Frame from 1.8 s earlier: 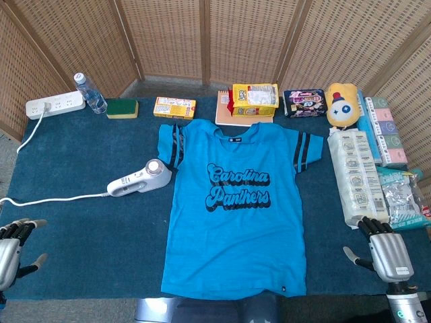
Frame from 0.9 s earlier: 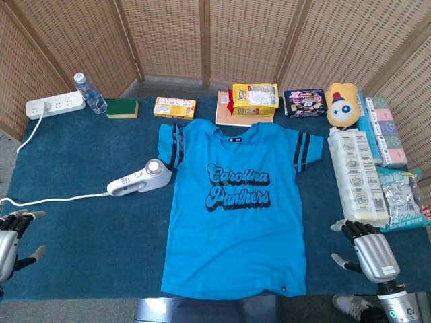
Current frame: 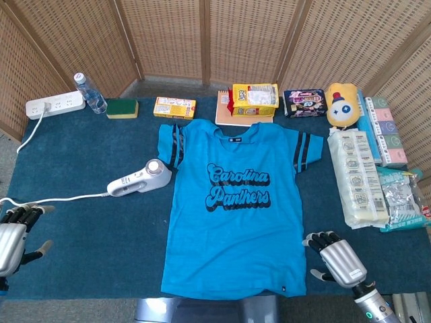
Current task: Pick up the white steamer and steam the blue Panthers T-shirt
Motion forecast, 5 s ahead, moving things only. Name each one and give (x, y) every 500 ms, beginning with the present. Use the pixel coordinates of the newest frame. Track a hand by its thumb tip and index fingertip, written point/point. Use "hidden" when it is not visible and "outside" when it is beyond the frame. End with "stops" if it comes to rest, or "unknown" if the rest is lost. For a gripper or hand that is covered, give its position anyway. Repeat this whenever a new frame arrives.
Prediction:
left robot hand: (51, 242)/(54, 209) (51, 243)/(53, 209) (50, 244)/(53, 210) (49, 245)/(52, 211) (49, 245)/(52, 211) (49, 244)/(51, 211) (53, 241)/(55, 209) (69, 228)/(75, 195) (95, 211)/(102, 178) (116, 197)/(121, 165) (130, 186)/(134, 157)
right robot hand: (311, 271)/(303, 244) (313, 271)/(303, 245) (311, 271)/(299, 245) (304, 271)/(291, 245) (298, 269)/(284, 247) (289, 266)/(274, 251) (285, 265)/(271, 251) (285, 263)/(271, 250) (287, 261)/(275, 248) (291, 259)/(279, 246) (296, 257)/(284, 243)

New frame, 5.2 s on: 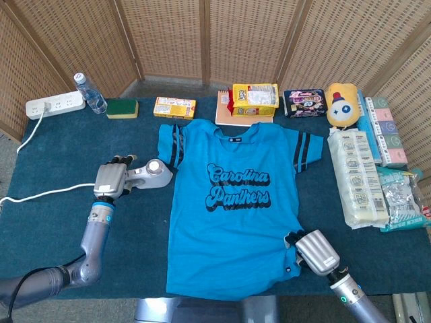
white handheld steamer: (141, 177) (141, 176) (141, 176) (141, 176) (144, 175) (147, 176) (168, 180) (193, 186) (210, 199) (211, 203) (201, 197)
left robot hand: (131, 186)/(136, 157) (132, 183)/(137, 153) (135, 182)/(139, 153) (135, 182)/(138, 161) (137, 181)/(140, 161) (138, 181)/(142, 161) (160, 183)/(166, 164) (185, 189)/(192, 171) (201, 201)/(211, 184) (201, 203)/(211, 186) (192, 198)/(201, 180)
right robot hand: (298, 256)/(286, 242) (302, 256)/(290, 242) (307, 254)/(296, 240) (308, 252)/(297, 237) stops

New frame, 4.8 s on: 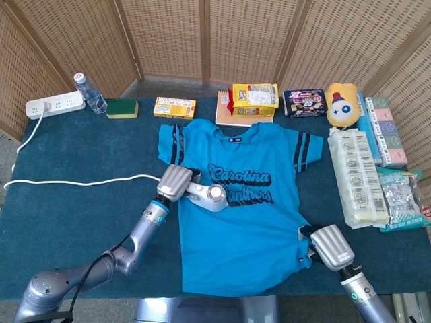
white handheld steamer: (200, 194) (203, 200) (206, 205) (202, 202) (196, 196) (211, 206) (213, 213) (208, 223) (212, 232) (212, 234) (208, 233)
left robot hand: (191, 195)/(199, 177) (193, 202)/(203, 184) (195, 207)/(206, 190) (191, 203)/(201, 186) (186, 198)/(196, 179) (201, 208)/(212, 192) (202, 215)/(214, 199) (197, 224)/(209, 208) (200, 232)/(213, 216) (200, 233)/(214, 218) (196, 231)/(210, 216)

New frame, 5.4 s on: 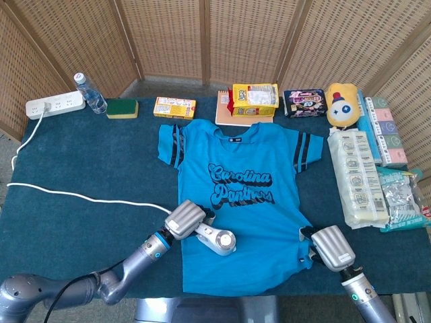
white handheld steamer: (211, 236) (214, 238) (197, 216) (192, 203) (199, 204) (211, 211) (203, 207) (181, 190) (157, 175) (148, 174) (149, 177)
left robot hand: (199, 233)/(213, 219) (201, 236)/(216, 221) (186, 214)/(198, 198) (182, 203)/(192, 185) (189, 204)/(200, 188) (201, 212)/(213, 196) (194, 208)/(205, 192) (172, 191)/(181, 173) (148, 179)/(155, 159) (141, 178)/(147, 158) (142, 181)/(150, 160)

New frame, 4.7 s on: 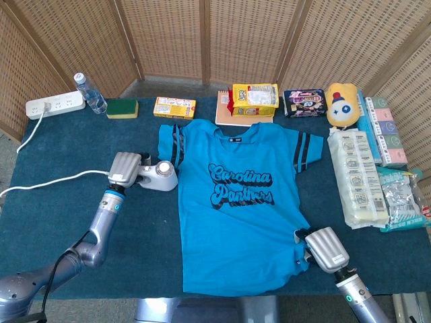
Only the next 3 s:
left robot hand: (143, 179)/(149, 159) (142, 182)/(150, 161) (137, 185)/(149, 152) (129, 184)/(139, 150) (119, 190)/(126, 152) (90, 206)/(91, 164) (55, 229)/(48, 185)
right robot hand: (306, 253)/(296, 238) (305, 253)/(296, 238) (305, 253)/(295, 238) (303, 253)/(293, 238) (305, 255)/(294, 238) (310, 258)/(294, 220) (323, 256)/(311, 213)

